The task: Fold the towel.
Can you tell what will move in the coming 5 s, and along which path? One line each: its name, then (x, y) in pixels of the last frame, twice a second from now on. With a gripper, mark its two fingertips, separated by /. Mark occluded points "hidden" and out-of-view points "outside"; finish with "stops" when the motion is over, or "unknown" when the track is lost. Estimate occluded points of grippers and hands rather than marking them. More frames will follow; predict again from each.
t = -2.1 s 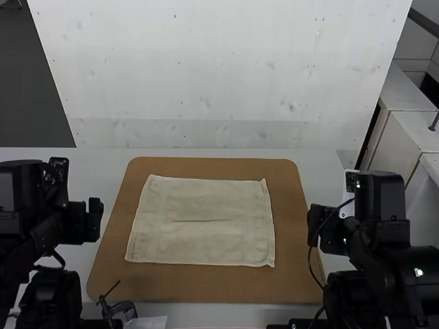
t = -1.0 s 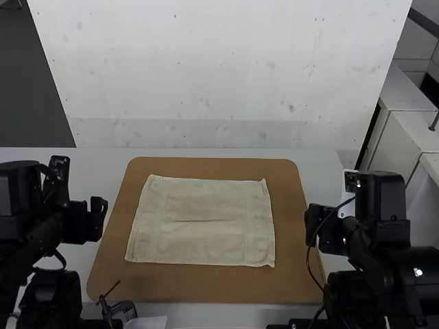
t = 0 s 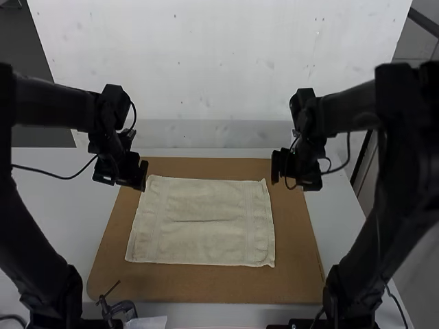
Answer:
beige towel: (202, 221) (202, 221) (202, 221) (202, 221) (203, 221) (203, 222) (203, 222) (206, 217) (208, 212) (209, 212) (208, 219)
left gripper: (143, 191)/(118, 184) (146, 187)/(122, 180) (149, 182)/(125, 176) (152, 178)/(129, 172) (151, 180)/(135, 177) (151, 183)/(142, 181) (151, 186)/(148, 186) (149, 189)/(146, 188) (147, 191)/(143, 190) (144, 198)/(140, 197) (141, 212)/(137, 212)
right gripper: (273, 184)/(298, 186) (268, 186)/(286, 188) (264, 188)/(275, 189) (259, 190)/(263, 190) (261, 191)/(264, 191) (262, 192)/(265, 192) (263, 193)/(267, 193) (268, 191)/(272, 191) (273, 189)/(276, 189) (277, 196)/(280, 196) (279, 214)/(282, 214)

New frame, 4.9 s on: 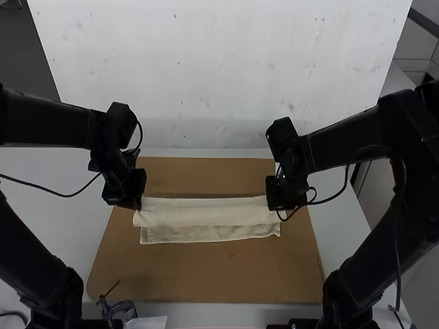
beige towel: (208, 219) (209, 223) (211, 221) (211, 221) (211, 221) (211, 222) (213, 221) (247, 217) (250, 214) (233, 212) (225, 209)
left gripper: (140, 210)/(136, 209) (143, 223)/(140, 222) (147, 209)/(144, 208) (146, 213)/(143, 212) (149, 212)/(130, 210) (146, 193)/(119, 194) (143, 194)/(115, 196) (142, 192)/(114, 196) (140, 191)/(112, 196) (137, 191)/(108, 196) (135, 192)/(106, 197)
right gripper: (279, 212)/(283, 212) (278, 222)/(281, 221) (273, 217)/(276, 217) (272, 214)/(276, 214) (267, 212)/(286, 212) (265, 218)/(285, 220) (273, 219)/(280, 219) (307, 214)/(311, 214) (294, 206)/(297, 206) (237, 198)/(240, 197) (211, 193)/(215, 193)

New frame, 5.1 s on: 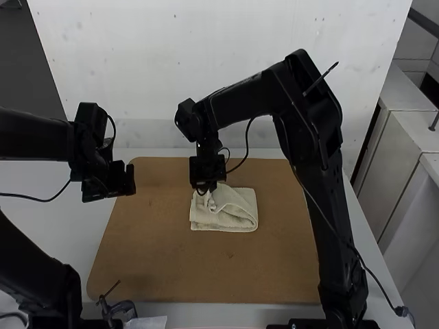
left gripper: (134, 192)/(106, 197) (134, 197)/(105, 202) (134, 197)/(106, 203) (132, 198)/(103, 204) (131, 197)/(102, 203) (130, 190)/(100, 196) (135, 176)/(104, 179) (133, 161)/(101, 162) (125, 146)/(92, 147) (107, 131)/(72, 136) (91, 146)/(56, 151)
right gripper: (208, 193)/(211, 192) (193, 191)/(212, 189) (202, 189)/(209, 188) (196, 202)/(204, 201) (188, 203)/(203, 200) (210, 154)/(234, 157) (263, 139)/(292, 146) (297, 157)/(327, 164) (309, 173)/(340, 181) (316, 182)/(348, 191) (316, 186)/(348, 195)

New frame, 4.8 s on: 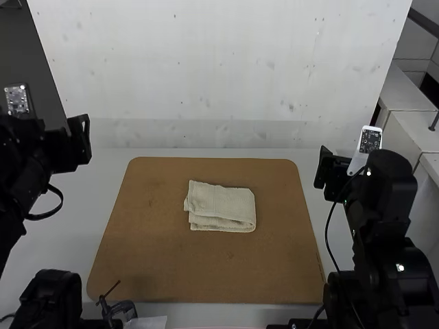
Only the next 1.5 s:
left gripper: (87, 123)/(52, 132) (98, 181)/(61, 181) (103, 194)/(66, 193) (107, 204)/(71, 202)
right gripper: (316, 182)/(348, 191) (315, 193)/(348, 199) (314, 207)/(348, 213) (314, 218)/(348, 223)

